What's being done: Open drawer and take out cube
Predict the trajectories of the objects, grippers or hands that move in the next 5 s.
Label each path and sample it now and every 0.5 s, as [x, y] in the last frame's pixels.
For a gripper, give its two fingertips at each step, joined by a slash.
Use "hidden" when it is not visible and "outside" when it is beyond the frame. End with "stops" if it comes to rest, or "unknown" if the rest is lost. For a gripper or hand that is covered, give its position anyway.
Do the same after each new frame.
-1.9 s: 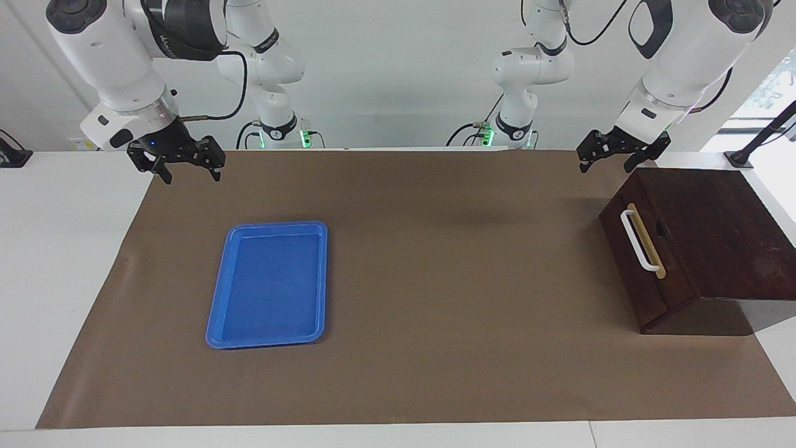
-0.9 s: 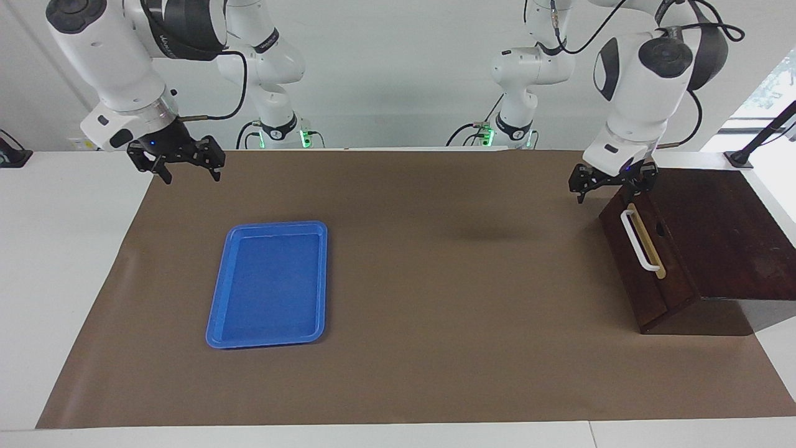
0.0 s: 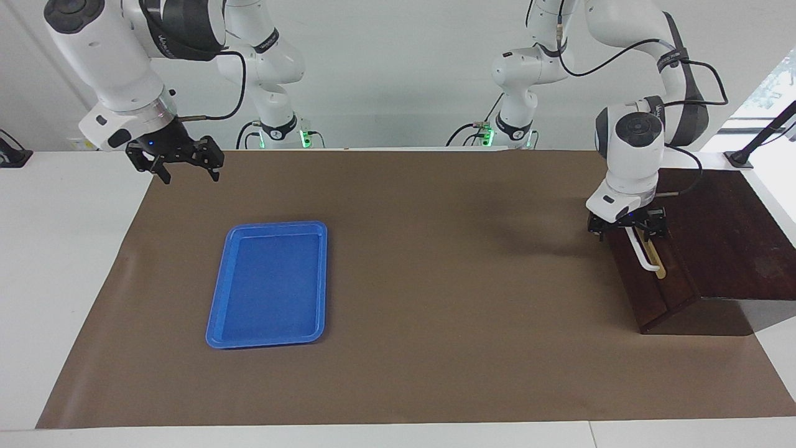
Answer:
wooden drawer with white handle: [699, 250] [697, 250] [653, 250] [624, 250] [616, 250] stops
yellow cube: hidden hidden [628, 225] [612, 226] [604, 227] [604, 227] [604, 227] [604, 227] [605, 220] [557, 208] [471, 199]
robot's left gripper: [604, 239]/[645, 238] [597, 243]/[637, 244] [555, 249]/[594, 247] [518, 246]/[555, 244] [537, 233]/[575, 226] [610, 236]/[623, 209] [623, 238]/[620, 209] [617, 241]/[610, 213] [621, 236]/[615, 218] [576, 218]/[566, 199] [484, 208]/[477, 191]
robot's right gripper: [170, 180]/[215, 178] [169, 180]/[215, 178] [170, 180]/[216, 178] [170, 180]/[215, 178] [170, 180]/[215, 178] [170, 180]/[215, 178] [170, 180]/[215, 178] [185, 178]/[228, 182] [255, 179]/[287, 193] [337, 189]/[355, 214] [398, 197]/[405, 226]

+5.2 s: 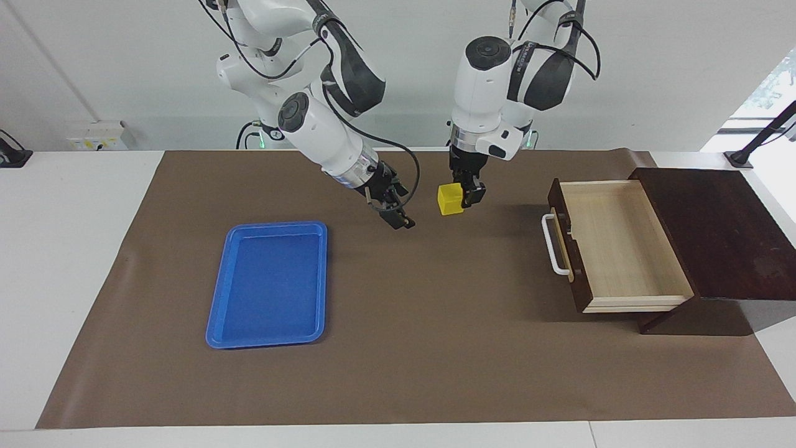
yellow cube: [451, 199] [440, 201] [435, 199] [435, 199] [435, 199] [435, 199] [436, 198] [437, 198] [416, 209] [356, 241] [317, 262]
robot's left gripper: [466, 207]/[458, 191] [456, 209]/[446, 194] [450, 207]/[442, 192] [450, 208]/[442, 192] [451, 208]/[442, 192] [450, 207]/[441, 191] [450, 207]/[441, 191] [476, 220]/[462, 192] [530, 245]/[520, 215] [567, 253]/[559, 222] [574, 253]/[566, 222]
robot's right gripper: [405, 195]/[411, 225] [415, 200]/[421, 231] [417, 195]/[428, 224] [419, 192]/[430, 220] [424, 188]/[436, 216] [430, 196]/[437, 214] [430, 197]/[437, 213] [433, 194]/[440, 211] [413, 205]/[419, 223] [354, 238]/[355, 258] [313, 259]/[314, 278]

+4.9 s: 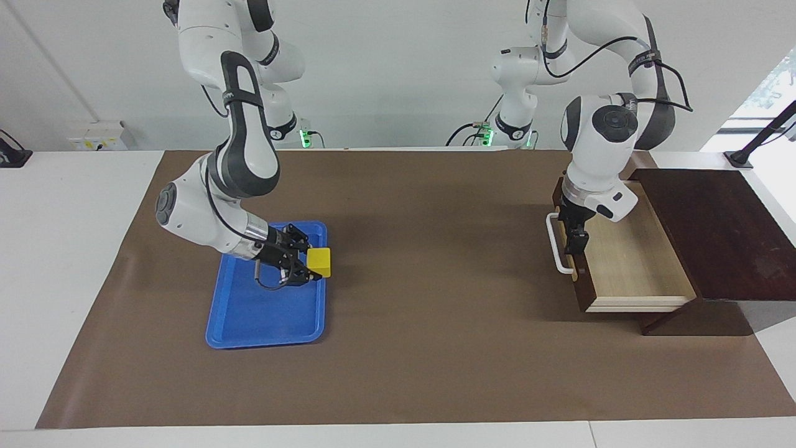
wooden drawer with white handle: [619, 250] [620, 250] [621, 250] [622, 250] [622, 250] [622, 250] [629, 250] [658, 250] [690, 250] [699, 250] [699, 250]
yellow cube: [318, 263] [311, 260] [303, 258] stops
robot's left gripper: [571, 253]/[564, 222] [574, 253]/[566, 222] [574, 253]/[566, 222] [574, 253]/[566, 222] [549, 250]/[547, 220] [536, 247]/[536, 217] [575, 251]/[571, 220] [658, 248]/[649, 217] [645, 237]/[643, 206] [602, 185]/[628, 165] [581, 174]/[617, 166]
robot's right gripper: [319, 258]/[320, 277] [302, 257]/[303, 276] [300, 253]/[301, 270] [299, 252]/[300, 271] [296, 245]/[298, 275] [295, 239]/[296, 270] [289, 211]/[290, 243] [253, 191]/[264, 218] [195, 172]/[230, 182] [150, 164]/[197, 159] [154, 167]/[201, 163]

